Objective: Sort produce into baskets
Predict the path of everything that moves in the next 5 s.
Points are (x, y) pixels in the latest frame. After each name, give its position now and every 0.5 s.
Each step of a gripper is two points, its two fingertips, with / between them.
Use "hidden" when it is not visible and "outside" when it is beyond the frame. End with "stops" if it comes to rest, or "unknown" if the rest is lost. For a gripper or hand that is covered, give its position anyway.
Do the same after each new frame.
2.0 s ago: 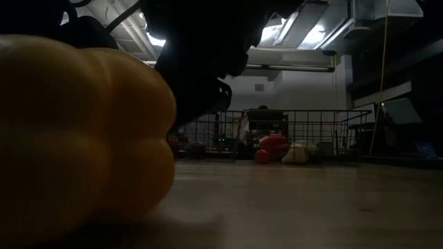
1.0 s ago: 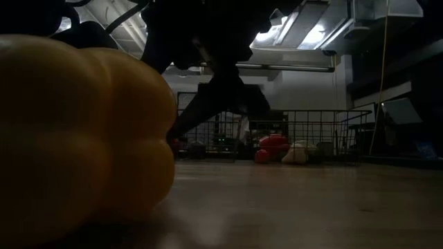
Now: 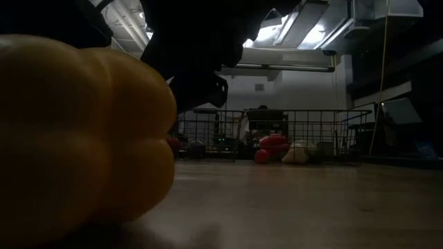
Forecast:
left gripper: (118, 142)/(128, 137) (151, 106)/(153, 109) (174, 92)/(170, 100) (125, 111)/(128, 114) (121, 111)/(125, 114) (160, 90)/(156, 100) (165, 86)/(160, 100) (161, 84)/(145, 107) (147, 91)/(126, 117) (130, 107)/(109, 127) (128, 117)/(107, 135)
right gripper: (128, 114)/(152, 128) (162, 114)/(176, 129) (177, 115)/(186, 127) (169, 100)/(179, 116) (166, 102)/(175, 117) (167, 104)/(177, 118) stops

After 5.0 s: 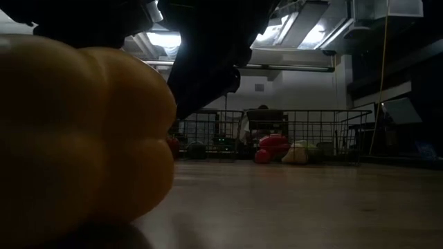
dark purple round fruit: hidden hidden hidden hidden hidden hidden hidden hidden (238, 69) (253, 80) (269, 91)
left gripper: (128, 118)/(107, 135) (124, 131)/(122, 138) (119, 144)/(137, 141) (115, 151)/(142, 144) (120, 155)/(142, 148) (127, 157)/(142, 151) (133, 155)/(147, 149) (161, 117)/(167, 120) (239, 66)/(230, 76) (259, 77)/(246, 86) (278, 88)/(262, 96)
right gripper: (167, 106)/(178, 120) (167, 106)/(178, 120) (167, 106)/(178, 120) (167, 106)/(178, 120) (169, 106)/(179, 120) (169, 106)/(179, 120) (170, 103)/(180, 116) (220, 56)/(229, 64) (276, 19)/(281, 22) (278, 13)/(284, 16) (280, 8)/(287, 11)

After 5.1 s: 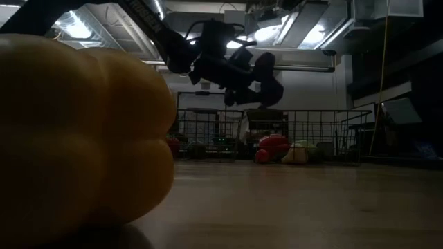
yellow bell pepper: (62, 138) (62, 138) (62, 138) (62, 138) (62, 138) (62, 138) (62, 138) (62, 138) (64, 139) (72, 139) (76, 135)
dark purple round fruit: (271, 93) (271, 93) (271, 93) (267, 138) (267, 148) (268, 149) stops
left gripper: (281, 90)/(264, 98) (281, 90)/(265, 98) (282, 90)/(265, 98) (287, 78)/(269, 95) (291, 47)/(277, 65) (238, 23)/(232, 61) (165, 33)/(169, 72) (107, 72)/(136, 96) (79, 116)/(125, 127) (76, 136)/(126, 134) (78, 141)/(131, 129)
right gripper: (280, 7)/(287, 10) (280, 7)/(287, 10) (280, 7)/(287, 10) (280, 7)/(287, 10) (280, 7)/(287, 10) (280, 7)/(287, 10) (279, 7)/(286, 10) (267, 13)/(273, 17) (258, 17)/(263, 21) stops

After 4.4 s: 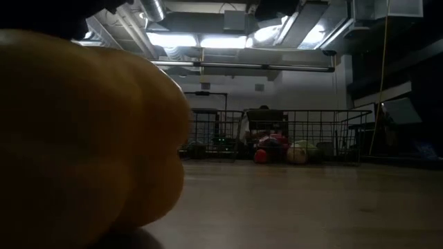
yellow bell pepper: (71, 140) (75, 136) (79, 132) (132, 129) (314, 129) (301, 131) (303, 130) (305, 129) (305, 129) (303, 130) (322, 131)
left gripper: (76, 135)/(125, 135) (77, 140)/(130, 130) (79, 145)/(134, 125) (82, 152)/(143, 114) (93, 162)/(162, 88) (113, 151)/(166, 82) (152, 109)/(173, 61) (191, 67)/(179, 40) (220, 55)/(186, 42) (232, 90)/(194, 76) (242, 114)/(208, 100)
right gripper: (255, 17)/(260, 21) (256, 17)/(261, 22) (256, 17)/(261, 22) (256, 17)/(261, 22) outside outside outside outside outside outside (415, 111)/(395, 118)

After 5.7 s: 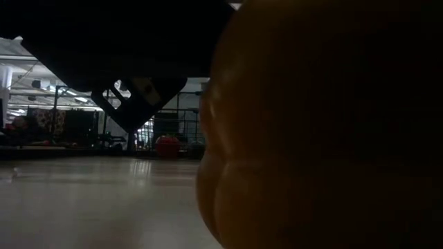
yellow bell pepper: (336, 131) (333, 131) (326, 131) (319, 127) (315, 123) (264, 120) (245, 126) (259, 134) (251, 139) (254, 118) (225, 45)
left gripper: (246, 111)/(218, 100) (243, 111)/(216, 100) (236, 111)/(208, 100) (226, 107)/(201, 97) (206, 94)/(191, 90) (180, 88)/(169, 93) (177, 92)/(166, 101) (181, 97)/(171, 109) (181, 94)/(169, 107) (187, 77)/(175, 91) (173, 20)/(166, 30)
right gripper: (422, 111)/(401, 118) (421, 111)/(401, 118) (416, 111)/(395, 118) (412, 107)/(391, 118) (396, 104)/(381, 114) (346, 109)/(338, 121) (323, 113)/(318, 128) (334, 124)/(328, 136) (331, 124)/(324, 140) (327, 102)/(322, 118) (280, 56)/(276, 68)

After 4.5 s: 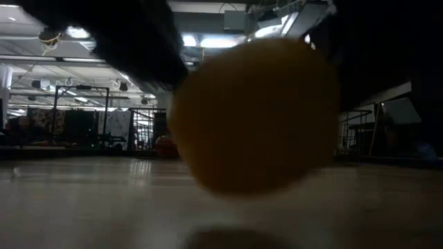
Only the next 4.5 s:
yellow bell pepper: (255, 116) (225, 44) (227, 36) (242, 62) (256, 92) (271, 122) (284, 129) (289, 132) stops
left gripper: (187, 76)/(176, 90) (175, 19)/(168, 29) (201, 20)/(196, 28) (230, 51)/(226, 55) (227, 58)/(224, 62) (225, 66)/(222, 69) (176, 57)/(172, 62) (132, 48)/(130, 54) (121, 62)/(120, 69) (123, 68)/(122, 74)
right gripper: (327, 100)/(322, 116) (279, 54)/(274, 66) (258, 39)/(255, 48) (258, 57)/(258, 64) (269, 73)/(270, 79) (281, 90)/(283, 93) (292, 74)/(295, 78) (291, 54)/(295, 61) (298, 61)/(300, 70) (309, 81)/(310, 90)

